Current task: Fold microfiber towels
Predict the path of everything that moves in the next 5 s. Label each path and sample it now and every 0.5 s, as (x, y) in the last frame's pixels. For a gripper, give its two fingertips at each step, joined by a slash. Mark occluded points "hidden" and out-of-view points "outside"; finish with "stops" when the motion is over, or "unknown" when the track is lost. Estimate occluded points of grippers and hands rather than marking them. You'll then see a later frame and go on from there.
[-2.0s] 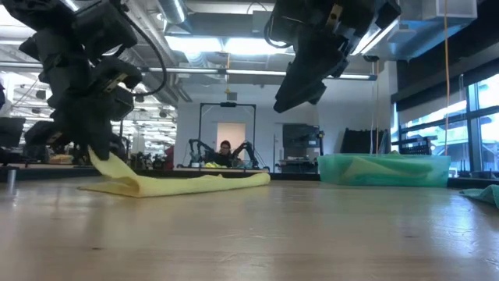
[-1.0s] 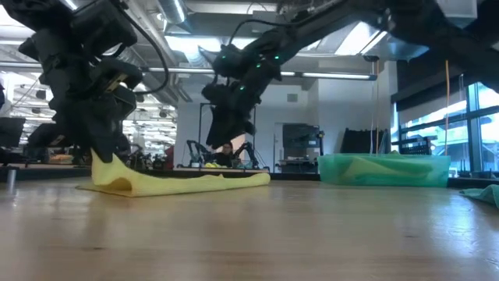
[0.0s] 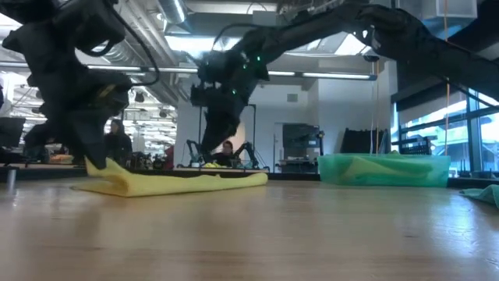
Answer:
yellow microfiber towel: (164, 183) (162, 183) (160, 183) (160, 183) (160, 183) (158, 183) (148, 180) (146, 163) (166, 161) (194, 167) (210, 166)
robot's left gripper: (103, 168)/(103, 168) (79, 178)/(79, 178) (77, 181)/(82, 179) (61, 180)/(68, 180) (62, 164)/(69, 161) (55, 146)/(62, 141) (47, 146)/(54, 141) (60, 135)/(66, 127) (76, 130)/(83, 122) stops
robot's right gripper: (202, 151)/(204, 153) (199, 147)/(200, 148) (190, 124)/(189, 133) (98, 107)/(99, 112) (93, 175)/(96, 173) (88, 208)/(95, 197) (107, 200)/(107, 200) (131, 72)/(131, 72) (197, 133)/(197, 133) (211, 135)/(211, 136) (212, 134)/(212, 134)

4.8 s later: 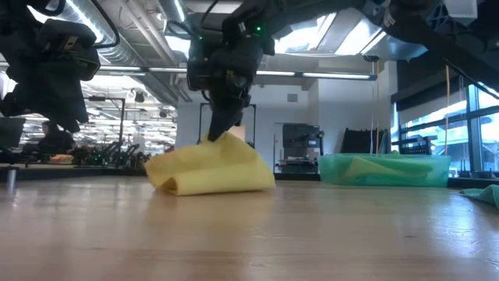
yellow microfiber towel: (212, 168) (207, 162) (201, 165) (192, 168) (190, 175) (189, 176) (189, 176) (188, 176) (188, 176) (190, 168) (192, 153)
robot's left gripper: (78, 130)/(85, 122) (80, 129)/(87, 120) (85, 126)/(92, 117) (94, 120)/(101, 111) (97, 117)/(104, 108) (99, 116)/(106, 107) (112, 111)/(115, 103) (122, 107)/(126, 98) (136, 101)/(140, 89) (136, 104)/(136, 95) (133, 101)/(132, 91)
robot's right gripper: (211, 139)/(211, 139) (204, 129)/(204, 129) (200, 138)/(201, 138) (190, 141)/(190, 141) (183, 138)/(191, 141) (213, 145)/(215, 151) (204, 170)/(201, 163) (208, 185)/(204, 178) (204, 188)/(204, 187) (204, 161)/(204, 161) (204, 104)/(205, 106)

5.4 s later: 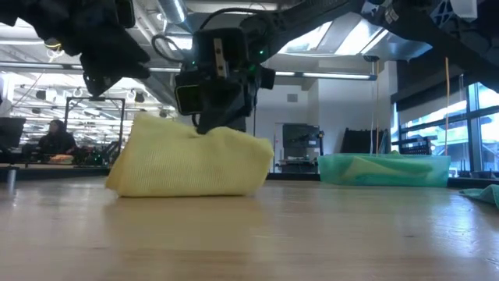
yellow microfiber towel: (189, 159) (186, 158) (183, 157) (180, 156) (175, 153) (179, 142) (223, 140) (258, 133) (293, 129) (322, 136) (342, 145)
robot's left gripper: (149, 75)/(148, 62) (133, 97)/(124, 79) (144, 126)/(137, 110) (151, 117)/(140, 100) (151, 129)/(141, 115) (161, 104)/(152, 83) (154, 64)/(151, 43) (139, 62)/(137, 45) (139, 69)/(137, 54) (141, 71)/(140, 56) (133, 68)/(133, 50)
robot's right gripper: (203, 131)/(203, 133) (195, 138)/(196, 141) (189, 125)/(190, 128) (186, 122)/(187, 125) (179, 113)/(180, 116) (191, 96)/(191, 97) (231, 98)/(231, 98) (258, 94)/(258, 94) (290, 102)/(290, 102) (319, 110)/(319, 110) (350, 122)/(350, 122)

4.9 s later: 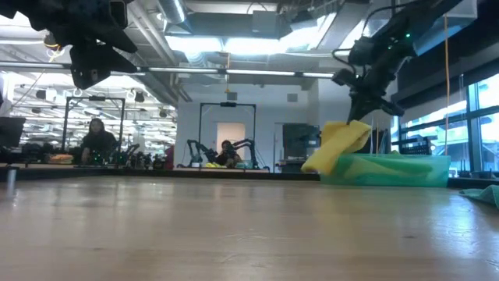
yellow microfiber towel: (337, 145) (363, 144) (372, 145) (371, 148) (370, 150) stops
teal microfiber towel: (487, 195) (487, 195) (487, 195) (487, 195) (487, 195) (487, 195) (487, 195) (487, 195) (484, 196) (450, 201) (425, 205)
robot's left gripper: (135, 69)/(135, 52) (133, 67)/(132, 49) (134, 66)/(133, 47) (135, 63)/(135, 44) (137, 63)/(136, 45) (163, 34)/(163, 15) outside outside outside outside outside
robot's right gripper: (347, 125)/(348, 125) (379, 131)/(379, 131) (385, 134)/(388, 134) (377, 121)/(388, 123) (389, 100)/(397, 107) (435, 86)/(438, 99) outside outside outside (466, 193)/(470, 211) (203, 109)/(215, 133)

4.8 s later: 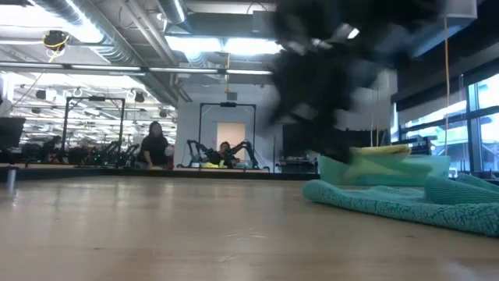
teal microfiber towel: (425, 205) (425, 205) (425, 205) (424, 205) (417, 208) (400, 212) (386, 215) stops
robot's left gripper: outside outside outside outside outside outside (268, 10)/outside (335, 124)/(351, 100) (329, 149)/(341, 128) (325, 153)/(337, 135) (345, 176)/(360, 157)
robot's right gripper: (263, 137)/(275, 161) (298, 117)/(301, 127) outside/(489, 138) (492, 145)/(468, 154) outside/(474, 210) (307, 147)/(301, 162) (452, 100)/(433, 115) outside outside/(493, 39) (461, 33)/(453, 52) (470, 31)/(461, 51)

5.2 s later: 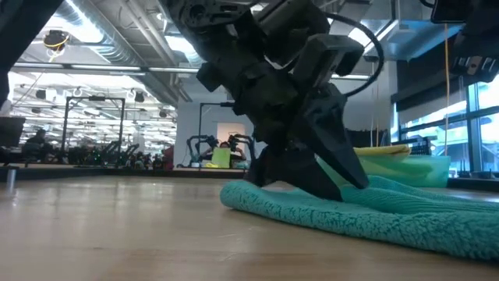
teal microfiber towel: (386, 215) (388, 213) (391, 211) (392, 202) (389, 169) (330, 142) (241, 108) (212, 85) (203, 69) (191, 49) (175, 36)
robot's left gripper: (344, 201)/(362, 183) (378, 177)/(397, 156) (385, 163)/(398, 147) (402, 124)/(402, 124) (358, 11)/(358, 11) outside outside outside outside outside outside
robot's right gripper: (471, 32)/(462, 52) (473, 32)/(464, 52) (471, 33)/(462, 52) (460, 38)/(451, 56) (424, 8)/(411, 27) (335, 10)/(329, 25) outside outside outside outside outside

